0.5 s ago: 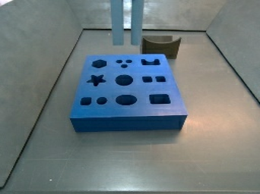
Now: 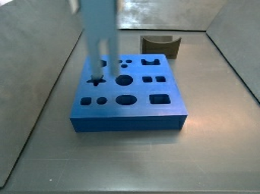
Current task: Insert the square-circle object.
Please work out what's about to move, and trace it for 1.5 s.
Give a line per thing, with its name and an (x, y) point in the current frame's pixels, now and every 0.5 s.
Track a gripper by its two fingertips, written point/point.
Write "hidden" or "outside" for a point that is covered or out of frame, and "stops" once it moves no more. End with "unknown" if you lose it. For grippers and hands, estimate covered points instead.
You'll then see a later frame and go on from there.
light blue square-circle peg: (101, 28) (83, 61) (88, 75) (88, 85)
robot gripper: (76, 13)/(119, 12) (59, 50)/(99, 49) (68, 62)/(104, 63) (70, 73)/(103, 75)

